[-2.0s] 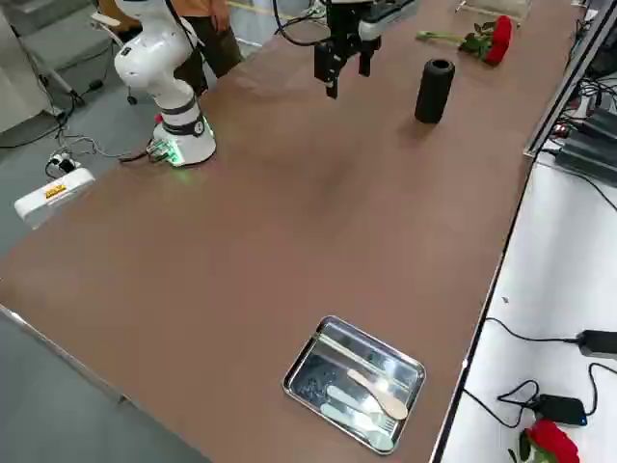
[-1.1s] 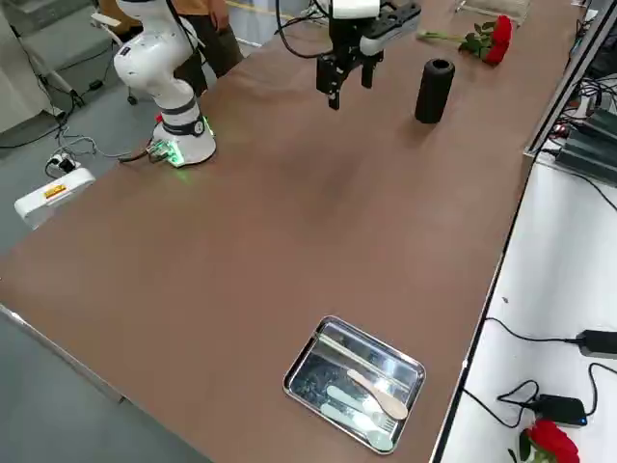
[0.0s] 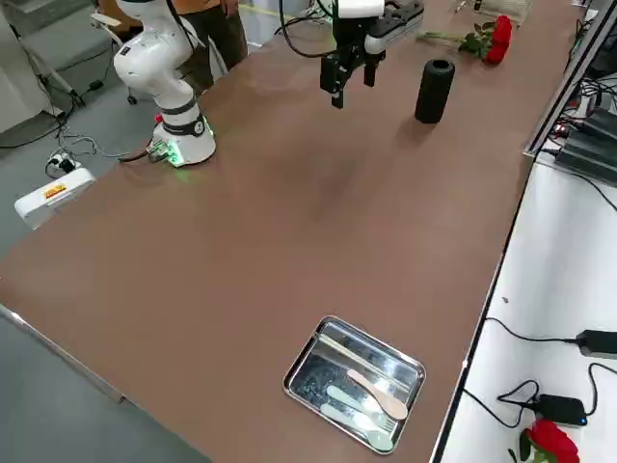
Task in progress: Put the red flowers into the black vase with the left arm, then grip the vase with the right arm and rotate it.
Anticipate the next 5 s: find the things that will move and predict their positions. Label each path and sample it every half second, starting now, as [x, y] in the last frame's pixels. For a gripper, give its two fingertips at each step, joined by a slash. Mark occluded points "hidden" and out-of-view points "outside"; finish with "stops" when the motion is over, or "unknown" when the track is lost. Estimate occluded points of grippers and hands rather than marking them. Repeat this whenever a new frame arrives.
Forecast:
bunch of red roses: [474, 41] [474, 41] [474, 41] [474, 41] [474, 41] [475, 38] [490, 18] hidden hidden hidden [485, 0]
right gripper: [476, 10]/[492, 0] [468, 20]/[484, 5] [459, 31]/[477, 10] [455, 40]/[472, 16] [452, 46]/[469, 24] [454, 45]/[458, 38] [467, 26]/[470, 20] outside outside outside outside

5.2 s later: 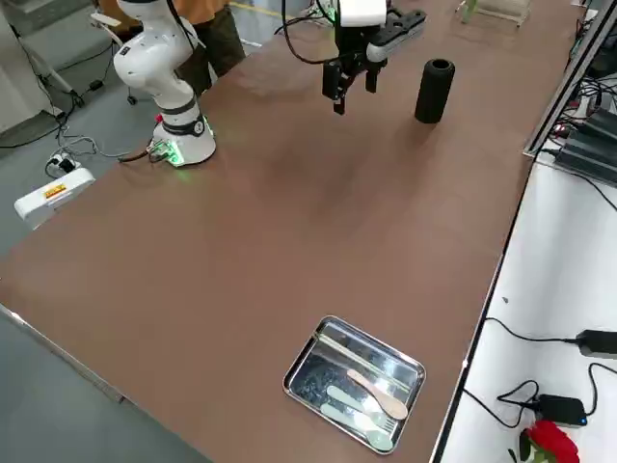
bunch of red roses: [485, 0] [478, 0] [472, 0] [466, 1] [460, 3] [457, 11] [454, 20] [451, 28] [450, 32] [450, 35] [450, 38]
right gripper: outside outside outside outside [458, 19]/[460, 13] [454, 30]/[456, 23] [450, 41]/[452, 34] [446, 51]/[448, 44] [445, 53]/[447, 46] [444, 56]/[446, 49] [443, 59]/[445, 52]

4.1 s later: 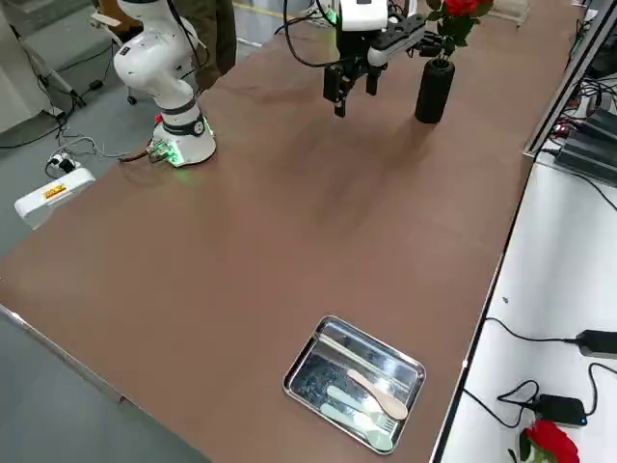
right gripper: [444, 53]/[446, 46] [443, 56]/[445, 49] [442, 59]/[444, 52] [442, 61]/[444, 55] [443, 60]/[445, 53] [444, 58]/[446, 51] [443, 59]/[445, 52] stops

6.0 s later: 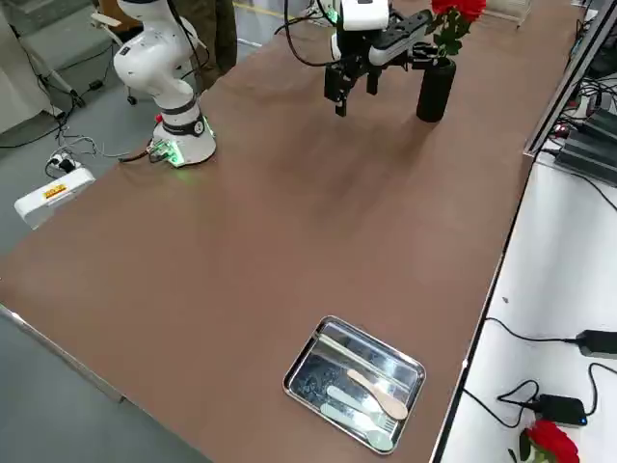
left gripper: [341, 116]/[372, 94] [341, 116]/[372, 94] [342, 115]/[372, 93] [342, 115]/[372, 93] [342, 115]/[372, 93] [342, 115]/[372, 93] [353, 113]/[381, 90] [364, 112]/[391, 87] [375, 106]/[401, 82] [387, 95]/[413, 72] [400, 83]/[425, 63]
right gripper: [439, 64]/[441, 57] [442, 61]/[444, 54] [438, 66]/[443, 49] [434, 67]/[440, 44] [431, 60]/[435, 37] [428, 54]/[431, 31] [424, 48]/[428, 26] [419, 42]/[426, 22] [416, 39]/[424, 19] outside outside

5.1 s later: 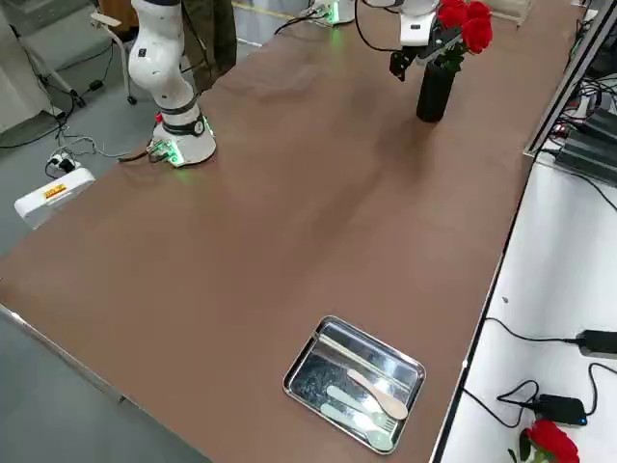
left gripper: [402, 81]/[427, 61] [404, 80]/[430, 60] [405, 79]/[433, 60] [408, 79]/[436, 61] [411, 79]/[439, 62] [413, 79]/[442, 63] [415, 81]/[444, 64] [419, 79]/[447, 67] stops

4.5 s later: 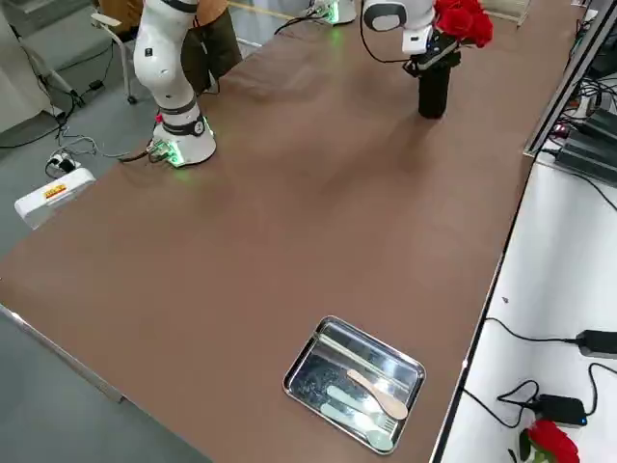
bunch of red roses: [454, 40] [451, 37] [448, 34] [445, 31] [427, 30] [412, 30] [407, 36] [402, 42] stops
black cylindrical vase: [435, 86] [431, 87] [428, 89] [424, 91] [418, 89] [411, 88] [406, 93] [400, 98] stops
left gripper: [421, 77]/[449, 68] [419, 76]/[446, 66] [417, 75]/[442, 65] [415, 73]/[439, 64] [413, 71]/[431, 59] [413, 71]/[422, 57] [414, 78]/[412, 63] [415, 85]/[401, 68] stops

